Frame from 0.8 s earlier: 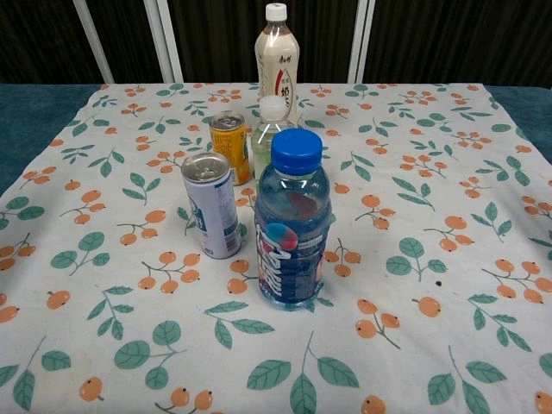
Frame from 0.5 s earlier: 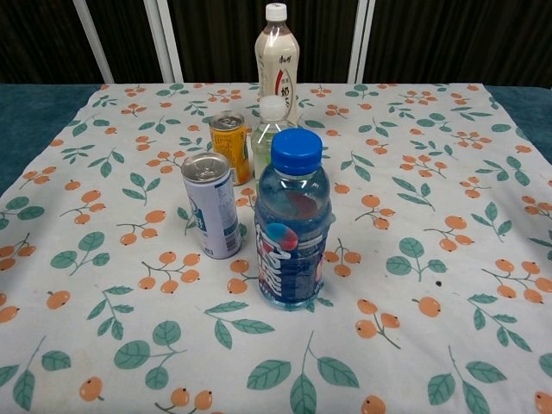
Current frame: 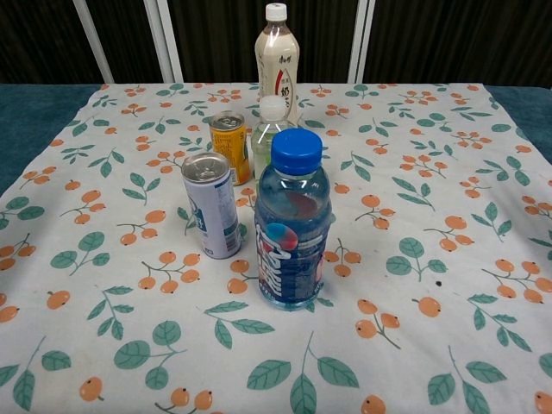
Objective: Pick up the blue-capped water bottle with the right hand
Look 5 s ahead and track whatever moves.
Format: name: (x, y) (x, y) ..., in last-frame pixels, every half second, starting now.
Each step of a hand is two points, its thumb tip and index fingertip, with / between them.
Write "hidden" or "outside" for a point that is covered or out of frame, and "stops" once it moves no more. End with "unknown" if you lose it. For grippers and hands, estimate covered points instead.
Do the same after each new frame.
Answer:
blue-capped water bottle: (293, 220) (293, 220) (293, 220) (293, 220) (293, 220) (293, 220) (293, 220) (292, 219) (309, 197) (417, 99) (493, 15)
right robot hand: outside outside (512, 258)/(458, 139) (448, 269)/(398, 151) (388, 267)/(353, 157) (343, 268)/(318, 171) (312, 273)/(293, 181) (297, 267)/(284, 185) (309, 240)/(302, 165) (411, 142)/(408, 76) outside

